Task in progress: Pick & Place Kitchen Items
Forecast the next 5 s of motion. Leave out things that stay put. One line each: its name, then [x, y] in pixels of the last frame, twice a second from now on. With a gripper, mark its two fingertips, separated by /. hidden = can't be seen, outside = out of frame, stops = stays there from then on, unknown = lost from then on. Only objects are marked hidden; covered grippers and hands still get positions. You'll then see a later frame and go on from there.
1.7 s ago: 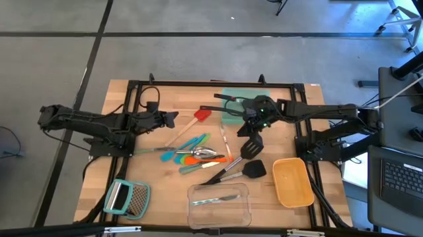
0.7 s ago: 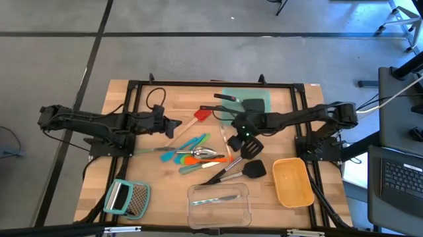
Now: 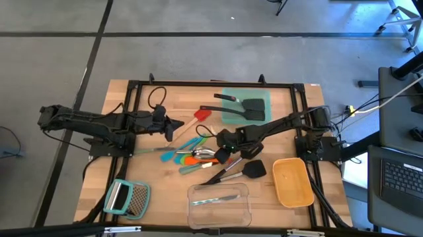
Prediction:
robot's left gripper: [184, 123]/[184, 123] [185, 124]/[185, 124] [185, 124]/[185, 124] [184, 121]/[184, 122] [183, 132]/[183, 132] [185, 131]/[185, 131] [185, 130]/[185, 130] [185, 128]/[185, 128] [185, 127]/[185, 127] [186, 129]/[186, 129] [201, 132]/[201, 132]
robot's right gripper: [221, 154]/[226, 149] [224, 151]/[228, 147] [227, 150]/[227, 149] [227, 151]/[228, 150] [222, 157]/[225, 152] [222, 157]/[225, 152] [220, 153]/[222, 148] [221, 153]/[221, 152] [221, 149]/[221, 148] [224, 144]/[224, 144] [225, 144]/[225, 143]

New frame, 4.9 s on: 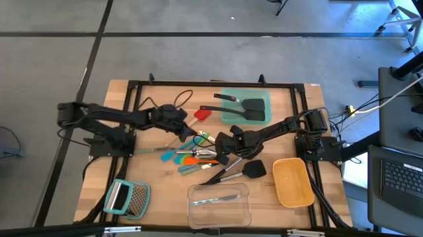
robot's left gripper: [198, 133]/[198, 133] [209, 132]/[210, 135] [209, 127]/[211, 131] [207, 126]/[208, 132] [210, 136]/[210, 142] [214, 134]/[214, 140] [214, 141]/[213, 146] [214, 141]/[213, 147] [215, 140]/[214, 145] [215, 137]/[214, 142] [217, 135]/[217, 141]
robot's right gripper: [224, 144]/[224, 144] [226, 141]/[226, 140] [227, 139]/[228, 138] [223, 147]/[223, 147] [222, 149]/[222, 148] [222, 148]/[222, 147] [223, 149]/[223, 149] [222, 149]/[223, 149] [222, 145]/[223, 142] [222, 150]/[224, 142] [224, 154]/[225, 146]

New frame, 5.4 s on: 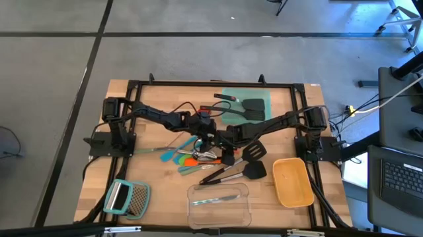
orange-handled knife: [222, 144] [222, 144] [222, 145] [221, 145] [221, 145] [221, 144] [221, 144] [220, 142] [222, 139] [225, 136] [231, 134]
robot's left gripper: [217, 135]/[217, 140] [216, 136]/[217, 142] [217, 138]/[216, 143] [215, 134]/[214, 139] [216, 140]/[214, 145] [214, 140]/[212, 146] [215, 140]/[214, 144] [213, 139]/[213, 139] [215, 135]/[215, 135] [220, 134]/[220, 134] [224, 135]/[224, 135]
robot's right gripper: [224, 152]/[225, 146] [226, 146]/[226, 144] [225, 147]/[226, 146] [225, 146]/[226, 145] [223, 147]/[224, 146] [223, 147]/[223, 147] [222, 148]/[223, 147] [221, 145]/[222, 144] [217, 131]/[220, 126] [224, 127]/[227, 120] [231, 118]/[235, 111]

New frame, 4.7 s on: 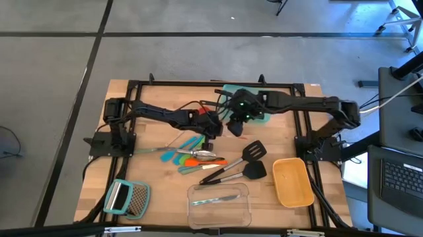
orange-handled knife: [228, 134] [232, 134] [231, 157] [227, 179] [225, 195] [223, 199] [222, 196] [221, 197] [221, 200] [221, 203] [221, 203]
robot's left gripper: [221, 136]/[221, 136] [225, 133]/[225, 134] [222, 158]/[222, 158] [217, 184]/[217, 184] [217, 200]/[217, 200] [215, 201]/[215, 201] [215, 197]/[215, 197] [216, 196]/[218, 200] [222, 183]/[224, 187] [212, 153]/[213, 156] [214, 163]/[215, 163]
robot's right gripper: [227, 124]/[230, 117] [235, 117]/[239, 110] [241, 118]/[244, 111] [244, 137]/[244, 129] [247, 148]/[246, 139] [248, 153]/[247, 144] [248, 153]/[247, 143] [248, 153]/[247, 143] [248, 153]/[247, 143] [253, 153]/[252, 143] [252, 148]/[252, 138]

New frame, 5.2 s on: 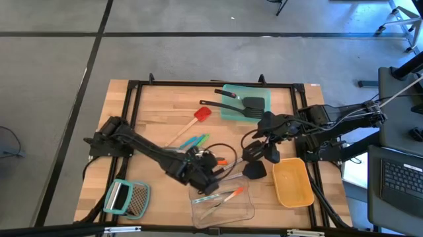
robot's left gripper: [212, 166]/[212, 166] [190, 155]/[190, 155] [156, 146]/[156, 146] [150, 149]/[152, 151] [155, 146]/[158, 155] [157, 145]/[159, 154] [157, 144]/[159, 152] [157, 141]/[159, 150] [157, 141]/[159, 146] [157, 142]/[158, 143] [157, 142]/[157, 142]
robot's right gripper: [252, 148]/[252, 138] [252, 147]/[252, 138] [243, 141]/[245, 132] [229, 140]/[231, 132] [223, 135]/[226, 128] [223, 135]/[225, 127] [221, 136]/[223, 128] [220, 136]/[222, 128] [218, 137]/[219, 129] stops

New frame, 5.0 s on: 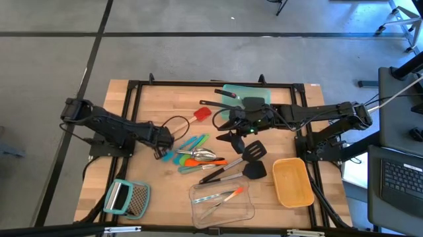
green-handled knife: [157, 146] [160, 147] [163, 148] [166, 149] [166, 150] [165, 149] [167, 151] [168, 150] [170, 149] [171, 148] [201, 163]
robot's left gripper: [157, 142]/[157, 142] [168, 146]/[168, 146] [171, 145]/[171, 145] [170, 146]/[170, 146] [171, 147]/[171, 147] [170, 146]/[170, 147] [170, 148]/[170, 150] [169, 150]/[169, 150] [168, 147]/[168, 147] [178, 146]/[178, 146] [207, 159]/[207, 159]
robot's right gripper: [216, 138]/[218, 129] [216, 137]/[217, 129] [216, 138]/[217, 129] [212, 147]/[213, 138] [209, 152]/[209, 144] [209, 154]/[209, 145] [209, 154]/[209, 146] [209, 154]/[209, 146] [210, 155]/[210, 147] [222, 158]/[221, 150] [244, 164]/[242, 155]

